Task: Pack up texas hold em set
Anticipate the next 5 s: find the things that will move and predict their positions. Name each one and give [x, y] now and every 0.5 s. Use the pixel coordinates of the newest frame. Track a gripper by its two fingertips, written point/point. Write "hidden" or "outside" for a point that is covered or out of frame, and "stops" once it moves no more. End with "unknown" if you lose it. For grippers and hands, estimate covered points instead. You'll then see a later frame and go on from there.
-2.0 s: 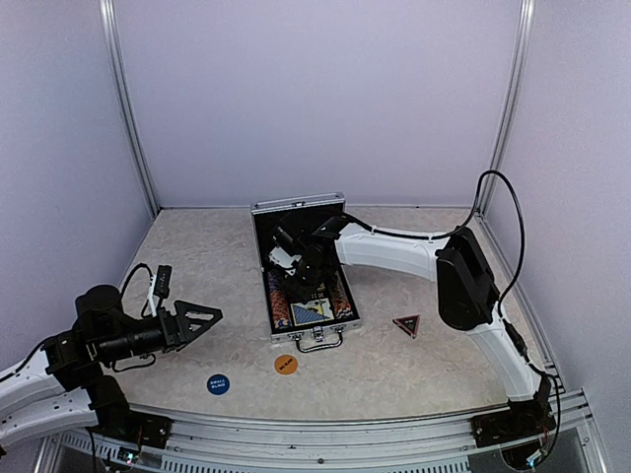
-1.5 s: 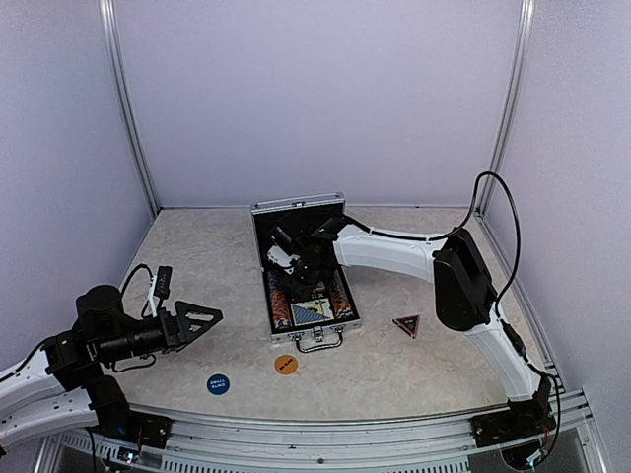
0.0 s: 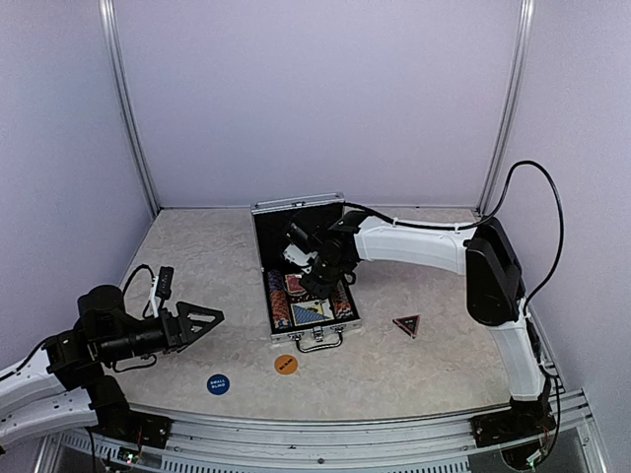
robot's right gripper: [314, 291]/[322, 280] [305, 298]/[310, 291] [298, 295]/[303, 287] [295, 288]/[301, 281] [310, 303]/[320, 288] [312, 302]/[322, 288] [309, 294]/[319, 281] [306, 293]/[315, 279] [298, 281]/[309, 267] [304, 284]/[315, 269] [331, 302]/[353, 278]

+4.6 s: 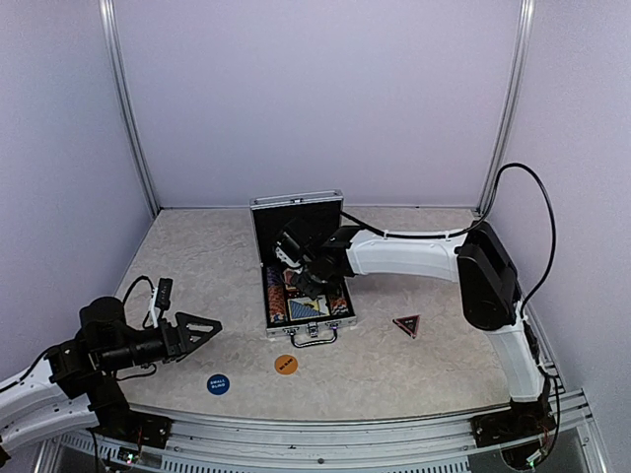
black and red triangular marker: [408, 325] [408, 325] [408, 325] [408, 325] [408, 325] [408, 326] [408, 327] [410, 328] [404, 320] [374, 291] [332, 277]
robot's right gripper: [306, 283]/[318, 267] [339, 307]/[362, 282] [386, 319]/[422, 302] [392, 322]/[429, 311] [386, 321]/[422, 313] [386, 321]/[420, 316] [388, 321]/[417, 316] [392, 321]/[417, 317] [388, 315]/[414, 310] [351, 286]/[376, 277] [316, 281]/[337, 266]

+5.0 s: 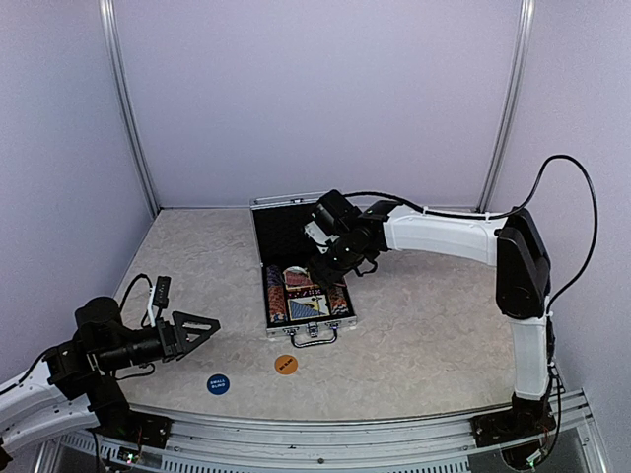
black and red triangular marker: [332, 277] [314, 282] hidden hidden hidden hidden [312, 284] [311, 281] [310, 279] hidden [310, 279]
robot's left gripper: [208, 334]/[218, 324] [206, 333]/[216, 324] [206, 333]/[216, 324] [206, 333]/[215, 323] [205, 333]/[215, 323] [206, 333]/[215, 323] [206, 333]/[216, 323] [206, 333]/[216, 323] [206, 333]/[216, 323] [206, 337]/[218, 327] [204, 348]/[225, 337]
robot's right gripper: [313, 280]/[335, 265] [297, 290]/[314, 271] [296, 297]/[313, 278] [295, 295]/[313, 275] [297, 293]/[317, 270] [302, 294]/[323, 270] [313, 295]/[334, 270] [313, 286]/[334, 262] [311, 287]/[332, 261] [300, 287]/[324, 252] [316, 291]/[339, 259]

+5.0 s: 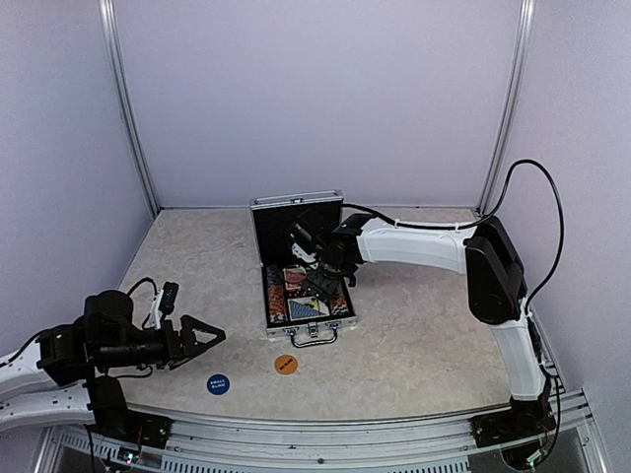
robot's left gripper: [205, 347]/[224, 335] [186, 358]/[220, 353] [159, 333]/[198, 332] [160, 319]/[191, 312] [165, 316]/[197, 316] [167, 314]/[197, 313] stops
robot's right gripper: [317, 291]/[340, 259] [285, 328]/[300, 289] [283, 364]/[298, 331] [274, 384]/[289, 353] [277, 379]/[292, 352] [283, 373]/[295, 351] [281, 376]/[293, 353] [282, 372]/[290, 355] [270, 349]/[278, 332] [287, 308]/[298, 293] [290, 307]/[301, 293]

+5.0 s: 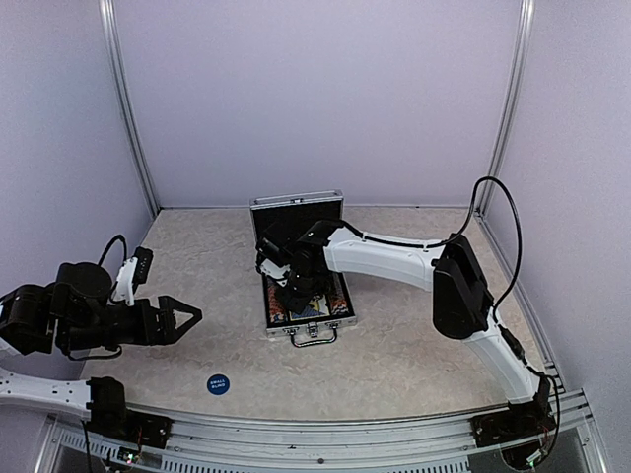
robot's left gripper: [171, 317]/[201, 315] [171, 317]/[201, 316] [170, 318]/[200, 315] [151, 308]/[175, 294] [147, 308]/[170, 292] stops
robot's right gripper: [290, 308]/[301, 294] [289, 312]/[305, 290] [262, 319]/[278, 290] [229, 375]/[241, 344] [206, 387]/[218, 356] [208, 398]/[220, 367] [207, 396]/[218, 370] [214, 397]/[224, 372] [212, 398]/[222, 374] [213, 394]/[220, 378] [213, 394]/[222, 372]

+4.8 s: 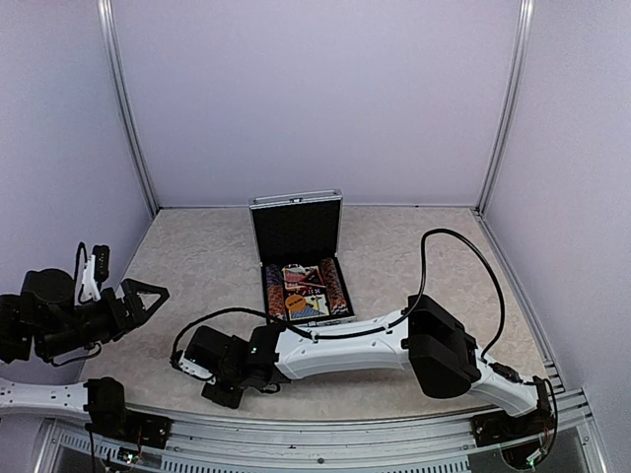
robot's left gripper: [144, 309]/[166, 292] [144, 309]/[166, 292] [143, 309]/[165, 292] [143, 310]/[165, 294] [145, 312]/[168, 297] [149, 312]/[171, 296] [150, 310]/[171, 294] [151, 309]/[172, 293] [164, 263]/[196, 247] [216, 189]/[242, 169] [256, 186]/[278, 171]
robot's right gripper: [213, 395]/[221, 376] [214, 392]/[224, 369] [215, 393]/[224, 373] [216, 391]/[225, 371] [219, 358]/[230, 338] [285, 319]/[299, 303] [307, 306]/[322, 291] [313, 305]/[329, 290] [318, 283]/[343, 265] [338, 301]/[373, 280] [341, 318]/[376, 311]

